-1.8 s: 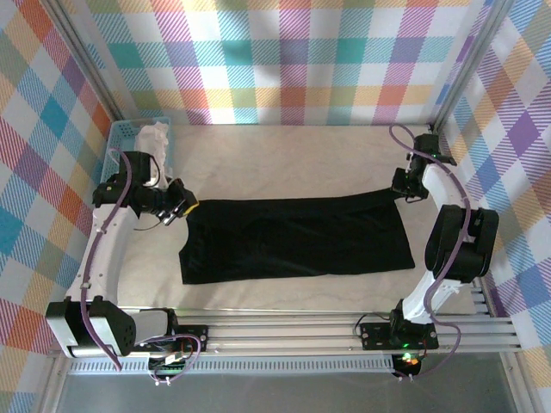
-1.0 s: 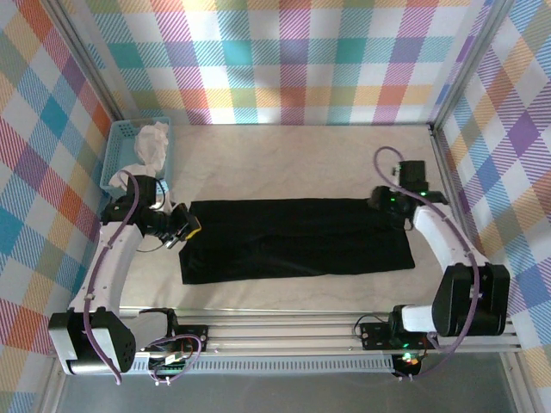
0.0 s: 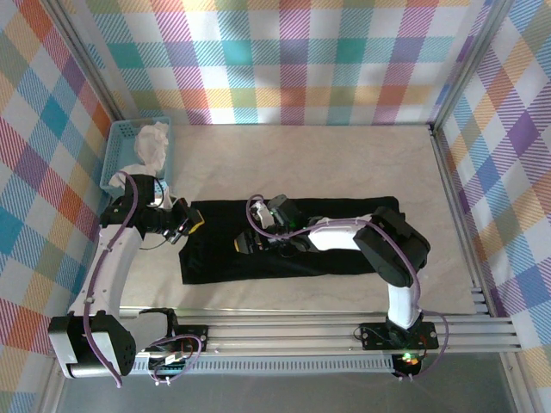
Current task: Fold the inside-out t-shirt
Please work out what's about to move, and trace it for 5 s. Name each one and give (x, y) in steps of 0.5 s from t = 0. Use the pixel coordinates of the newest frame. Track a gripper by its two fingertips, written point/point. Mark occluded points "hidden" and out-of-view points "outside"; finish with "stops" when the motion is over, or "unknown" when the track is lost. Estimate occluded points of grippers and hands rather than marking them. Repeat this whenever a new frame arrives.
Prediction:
robot's left gripper: (202, 221)/(202, 221) (202, 219)/(202, 219) (202, 220)/(202, 220) (202, 221)/(202, 221) (202, 223)/(202, 223) (201, 242)/(201, 242) (186, 252)/(197, 240) (211, 242)/(222, 234) (181, 229)/(203, 216) (189, 230)/(215, 220) (209, 231)/(231, 226)
robot's right gripper: (237, 244)/(252, 240) (225, 263)/(236, 249) (227, 253)/(235, 242) (235, 247)/(235, 247) (238, 247)/(238, 247) (248, 253)/(248, 253) (259, 265)/(264, 255) (241, 251)/(246, 246) (251, 259)/(259, 250) (250, 251)/(262, 239) (254, 253)/(266, 242)

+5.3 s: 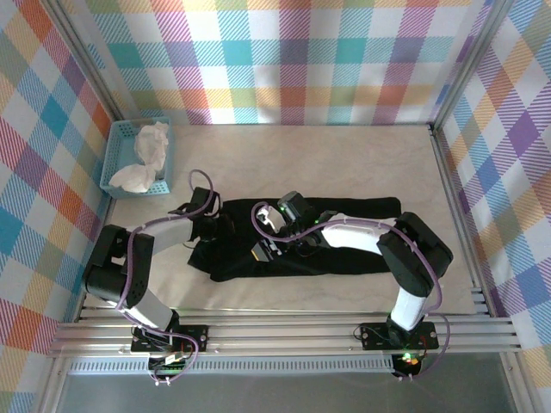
black t-shirt: (299, 238) (287, 237) (191, 221) (215, 225) (218, 226) (221, 228) (222, 228) (226, 226) (227, 225) (238, 228) (248, 231)
robot's left gripper: (226, 231)/(231, 230) (208, 220)/(209, 220) (135, 184)/(136, 184) (184, 186)/(185, 186) (243, 210)/(264, 216) (214, 231)/(235, 227) (240, 227)/(242, 227) (268, 229)/(274, 230) (264, 218)/(282, 222) (197, 238)/(215, 227) (250, 261)/(270, 256)
robot's right gripper: (255, 251)/(267, 240) (274, 223)/(288, 215) (296, 215)/(313, 212) (299, 217)/(317, 214) (305, 217)/(324, 216) (263, 205)/(278, 205) (261, 192)/(263, 192) (256, 174)/(260, 174) (282, 182)/(292, 184) (247, 236)/(255, 236) (290, 216)/(300, 218)

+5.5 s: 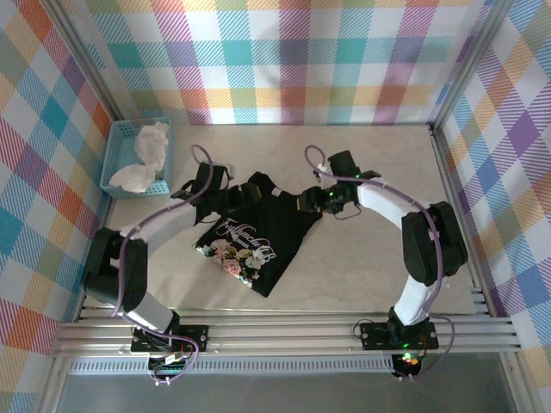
black t-shirt: (258, 234) (276, 238) (280, 239) (280, 240) (281, 239) (282, 236) (281, 215) (277, 166) (273, 134) (275, 174) (277, 214)
robot's left gripper: (240, 204)/(258, 196) (242, 244)/(259, 238) (224, 210)/(244, 201) (233, 209)/(252, 201) (243, 205)/(252, 201) (250, 202)/(251, 201) (248, 192)/(250, 191) (245, 153)/(246, 152) (238, 127)/(239, 127) (255, 228)/(257, 228) (246, 236)/(248, 236)
robot's right gripper: (300, 207)/(313, 208) (290, 207)/(302, 210) (297, 185)/(315, 186) (291, 190)/(309, 192) (289, 193)/(302, 194) (291, 195)/(293, 195) (299, 179)/(300, 179) (299, 149)/(299, 150) (306, 112)/(307, 112) (315, 211)/(316, 211) (304, 211)/(305, 211)

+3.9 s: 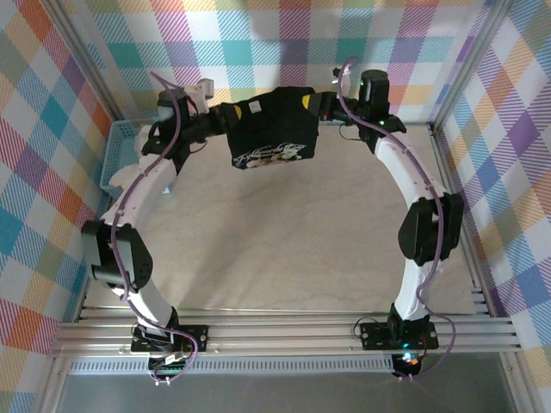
black t-shirt: (273, 127) (275, 166) (276, 206) (278, 245) (279, 245) (276, 247) (285, 233) (331, 198) (380, 172) (391, 170) (396, 169)
robot's left gripper: (237, 112)/(238, 111) (257, 224)/(259, 224) (249, 235)/(251, 235) (226, 236)/(241, 233) (236, 233)/(256, 230) (240, 249)/(259, 246) (214, 231)/(236, 227) (206, 225)/(230, 221) (212, 225)/(236, 221) (213, 221)/(238, 217) (163, 209)/(196, 200)
robot's right gripper: (304, 101)/(305, 101) (316, 206)/(317, 206) (306, 208)/(307, 209) (310, 209)/(321, 210) (304, 227)/(321, 230) (302, 230)/(318, 235) (300, 225)/(300, 225) (366, 178)/(367, 178) (417, 155)/(418, 155) (422, 158)/(440, 155) (375, 181)/(408, 181)

